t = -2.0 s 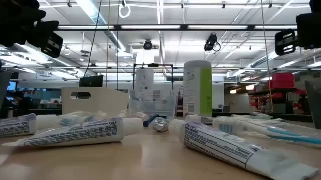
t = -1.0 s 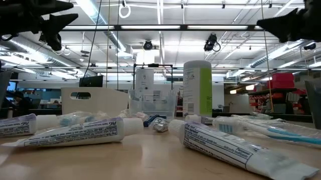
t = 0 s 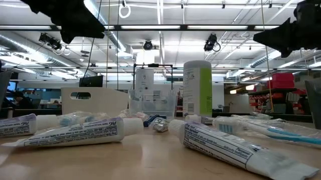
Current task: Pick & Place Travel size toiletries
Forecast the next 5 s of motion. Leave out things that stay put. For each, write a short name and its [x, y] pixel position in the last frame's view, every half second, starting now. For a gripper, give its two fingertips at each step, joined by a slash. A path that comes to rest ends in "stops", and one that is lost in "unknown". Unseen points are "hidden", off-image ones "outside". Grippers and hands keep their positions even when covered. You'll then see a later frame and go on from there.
wrapped teal toothbrush: [86, 120] [86, 120] [86, 120] [87, 120] [87, 121] [91, 121] [98, 69] [99, 65] [92, 89] hidden hidden
robot's left gripper: [104, 37]/[105, 32] [97, 83]/[101, 78] [93, 108]/[98, 105] [95, 113]/[100, 110] [100, 125]/[104, 123] [105, 120]/[105, 120] [115, 70]/[116, 69] [114, 58]/[114, 58] [111, 84]/[112, 84] [107, 91]/[110, 91] [127, 68]/[130, 67]
robot's right gripper: [254, 35]/[253, 37] outside/[257, 6] [210, 27]/[208, 32] [191, 54]/[190, 58] [188, 48]/[188, 51] [188, 48]/[188, 51] [188, 48]/[188, 52] [188, 49]/[188, 52] stops

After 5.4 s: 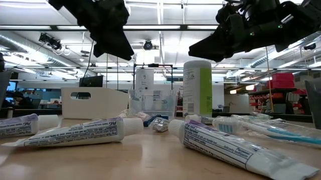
white and purple toothpaste tube: [19, 125] [19, 125] [19, 125] [19, 125] [9, 124] [7, 124] [7, 124] [6, 124] [3, 124] stops
robot's left gripper: [130, 58]/[132, 54] [118, 46]/[119, 39] [79, 88]/[77, 81] [55, 122]/[46, 115] [44, 133]/[37, 128] [49, 131]/[48, 127] [33, 107]/[36, 103] [29, 111]/[38, 107] [20, 120]/[25, 118] [53, 82]/[45, 76] [37, 90]/outside

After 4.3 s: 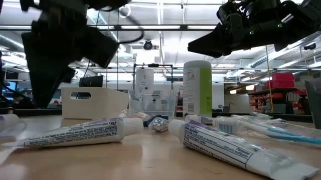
white and purple toothpaste tube: [2, 124] [2, 124] [2, 124] [6, 120] [16, 109] [26, 98] [24, 64] [8, 11] hidden hidden hidden
white and purple toothpaste tube: [81, 133] [81, 133] [81, 133] [85, 133] [95, 132] [105, 131] [111, 131] stops
robot's left gripper: [39, 104]/[38, 101] [24, 87]/outside [28, 105]/outside [19, 129]/outside [23, 135]/outside [30, 124]/[13, 124] [31, 73]/[17, 71] outside outside outside [46, 5]/outside
robot's right gripper: [188, 46]/[187, 49] [188, 46]/[187, 49] [188, 47]/[188, 50] [188, 48]/[188, 51] [188, 47]/[187, 50] [188, 45]/[187, 48] [188, 45]/[187, 48] [188, 45]/[187, 49] [188, 45]/[187, 49] [188, 44]/[187, 48] [183, 22]/[182, 30]

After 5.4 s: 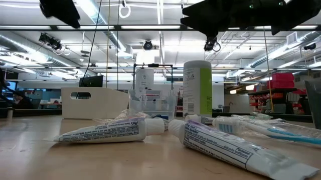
dark blue razor: [153, 120] [153, 120] [153, 120] [153, 120] [152, 116] [197, 80] [272, 26] hidden hidden hidden hidden
wrapped red toothbrush: [130, 118] [130, 118] [130, 118] [129, 118] [119, 119] [113, 120] stops
robot's left gripper: [79, 29]/[79, 21] [103, 64]/[105, 58] [112, 71]/[113, 66] [111, 71]/[111, 66] [110, 71]/[110, 66] [111, 71]/[110, 66] [114, 69]/[115, 64] [120, 61]/[122, 56] stops
robot's right gripper: [182, 13]/[180, 21] [174, 21]/[172, 29] [155, 98]/[152, 94] [155, 126]/[150, 118] [154, 126]/[151, 122] [159, 90]/[158, 90] [280, 7]/[280, 10] outside outside [271, 18]/[268, 26] [244, 85]/[241, 86]

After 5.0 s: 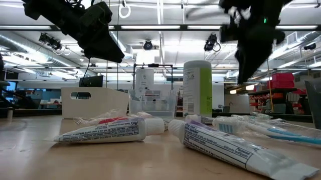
wrapped red toothbrush: [113, 120] [113, 120] [113, 120] [113, 120] [113, 120] [113, 120] [113, 120] [113, 120] [113, 120] [105, 116] [93, 111]
small white packet: [248, 118] [248, 118] [247, 118] [206, 82] [157, 63] [156, 99] [159, 105] stops
robot's left gripper: [121, 61]/[123, 57] [122, 60]/[123, 57] [122, 60]/[123, 57] [122, 60]/[123, 57] [121, 61]/[123, 57] [121, 61]/[123, 57] [122, 60]/[123, 54] [132, 94]/[135, 90] [124, 122]/[127, 122] [122, 129]/[122, 130] [117, 82]/[118, 82]
robot's right gripper: [244, 85]/[241, 86] [244, 124]/[239, 122] [241, 127]/[240, 127] [184, 68]/[185, 68] [154, 67]/[156, 68] [153, 93]/[157, 94] [151, 83]/[156, 85] [171, 66]/[174, 68] [189, 79]/[191, 79] stops

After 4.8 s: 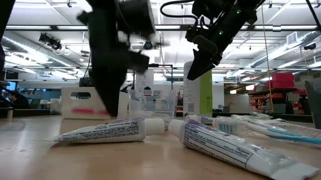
white and purple toothpaste tube: [238, 151] [238, 151] [238, 151] [238, 151] [238, 151] [238, 151] [238, 151] [238, 151] [238, 151] [258, 155] [258, 155]
robot's left gripper: [116, 114]/[116, 114] [108, 57]/[109, 57] [103, 85]/[105, 86] [101, 102]/[104, 103] [105, 100]/[109, 102] [120, 58]/[122, 58] [129, 24]/[129, 18] [140, 39]/[138, 29] [120, 113]/[115, 110] [124, 146]/[118, 148] [107, 141]/[100, 142]
robot's right gripper: [188, 78]/[190, 79] [188, 78]/[190, 79] [187, 77]/[189, 78] [186, 77]/[189, 78] [185, 76]/[187, 77] [187, 79]/[189, 80] [183, 83]/[185, 85] [176, 72]/[178, 77] [188, 73]/[189, 79] [188, 64]/[187, 72] [186, 65]/[186, 72]

